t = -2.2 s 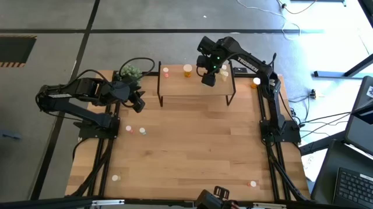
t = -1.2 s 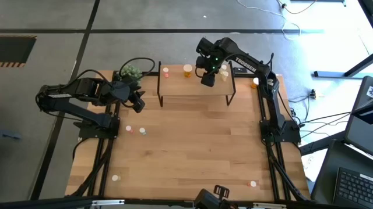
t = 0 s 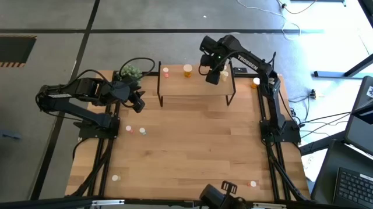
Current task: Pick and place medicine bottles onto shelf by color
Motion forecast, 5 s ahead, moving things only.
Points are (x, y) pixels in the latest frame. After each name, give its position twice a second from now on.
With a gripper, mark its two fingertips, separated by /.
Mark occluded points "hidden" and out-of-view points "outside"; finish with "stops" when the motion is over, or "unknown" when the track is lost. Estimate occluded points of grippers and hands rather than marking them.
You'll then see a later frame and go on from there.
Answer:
robot's left gripper: (142, 87)/(146, 91) (142, 87)/(146, 92) (142, 87)/(146, 92) (142, 87)/(146, 92) (142, 87)/(146, 91) (142, 87)/(146, 92) (142, 87)/(146, 92) (137, 96)/(141, 100) (132, 105)/(136, 108) (128, 109)/(132, 112) (125, 124)/(130, 125)
robot's right gripper: (212, 78)/(214, 74) (213, 77)/(214, 74) (212, 79)/(214, 73) (213, 77)/(216, 72) (212, 78)/(215, 73) (211, 73)/(214, 67) (215, 70)/(218, 64) (213, 77)/(216, 70) (210, 89)/(211, 81) (210, 100)/(209, 91) (211, 103)/(210, 95)

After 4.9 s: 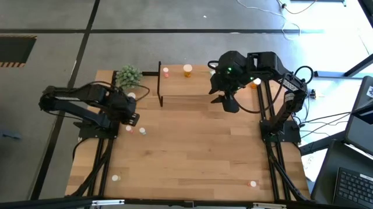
robot's left gripper: (125, 121)/(130, 123) (130, 128)/(134, 130) (127, 128)/(130, 131) (127, 128)/(130, 131) (127, 128)/(130, 130) (128, 125)/(132, 128) (127, 125)/(132, 131) (127, 124)/(131, 131) (128, 124)/(132, 131) stops

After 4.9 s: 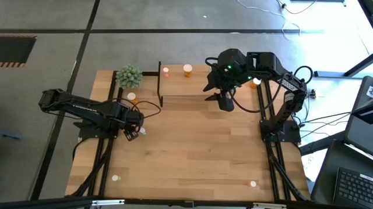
pink bottle with white cap: (129, 129) (130, 128) (131, 127) (133, 123) (144, 113) (157, 98) (164, 88) (166, 85) stops
robot's left gripper: (129, 126)/(132, 131) (129, 128)/(131, 131) (128, 126)/(131, 129) (130, 120)/(132, 124) (143, 109)/(145, 113) (159, 91)/(160, 95) (164, 83)/(166, 87) (164, 78)/(165, 82) stops
robot's right gripper: (205, 100)/(204, 92) (205, 100)/(204, 92) (205, 100)/(204, 92) (205, 100)/(204, 92) (205, 100)/(203, 91) (204, 89)/(205, 79) (206, 78)/(209, 70) (205, 74)/(209, 65) stops

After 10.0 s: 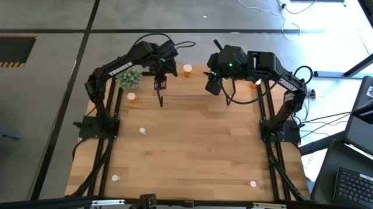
robot's left gripper: (164, 75)/(164, 81) (168, 70)/(168, 76) (157, 81)/(158, 88) (157, 97)/(160, 103) (157, 99)/(160, 105) (158, 97)/(160, 103) (157, 92)/(160, 98) (156, 85)/(159, 91) (155, 78)/(158, 84) (153, 63)/(156, 69) (153, 63)/(155, 69)
robot's right gripper: (204, 73)/(208, 64) (204, 73)/(208, 64) (204, 73)/(208, 65) (201, 74)/(205, 66) (213, 96)/(215, 89) (231, 80)/(236, 73) (248, 61)/(256, 57) (254, 70)/(261, 69) (249, 73)/(256, 74) (249, 73)/(256, 75) (242, 73)/(249, 74)

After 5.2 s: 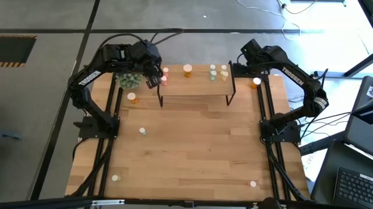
robot's left gripper: (154, 62)/(157, 68) (156, 60)/(159, 66) (156, 60)/(159, 66) (157, 58)/(160, 64) (157, 58)/(160, 64) (157, 58)/(160, 64) (160, 63)/(162, 69) (164, 69)/(165, 76) stops
robot's right gripper: (240, 75)/(247, 75) (242, 73)/(248, 71) (242, 74)/(248, 71) (249, 77)/(256, 75) (251, 79)/(257, 75) (249, 81)/(255, 77) (249, 81)/(255, 77) (249, 80)/(255, 77) (247, 81)/(253, 78) (244, 83)/(250, 80) (243, 82)/(253, 79)

